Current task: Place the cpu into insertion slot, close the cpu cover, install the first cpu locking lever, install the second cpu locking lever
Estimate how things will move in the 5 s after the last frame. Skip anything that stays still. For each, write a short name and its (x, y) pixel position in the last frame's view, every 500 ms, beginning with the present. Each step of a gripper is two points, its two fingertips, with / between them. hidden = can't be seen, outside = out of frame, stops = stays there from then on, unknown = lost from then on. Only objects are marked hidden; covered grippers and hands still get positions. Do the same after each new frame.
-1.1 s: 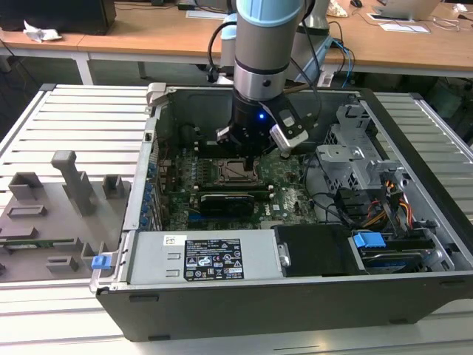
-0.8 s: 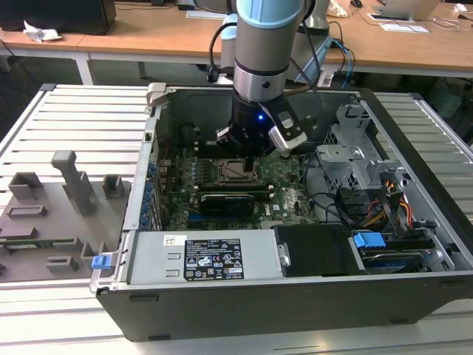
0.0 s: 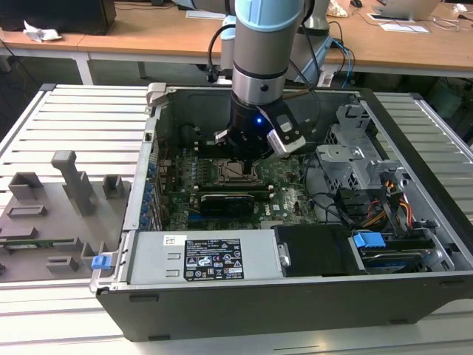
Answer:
gripper: (247, 172)/(247, 173) (242, 173)/(241, 173) (241, 174)/(241, 174) (240, 174)/(240, 174) (238, 174)/(237, 174) (237, 174)/(237, 174) (236, 176)/(236, 176) (231, 177)/(231, 177) (231, 179)/(230, 179) (227, 180)/(227, 180) (224, 180)/(224, 180)

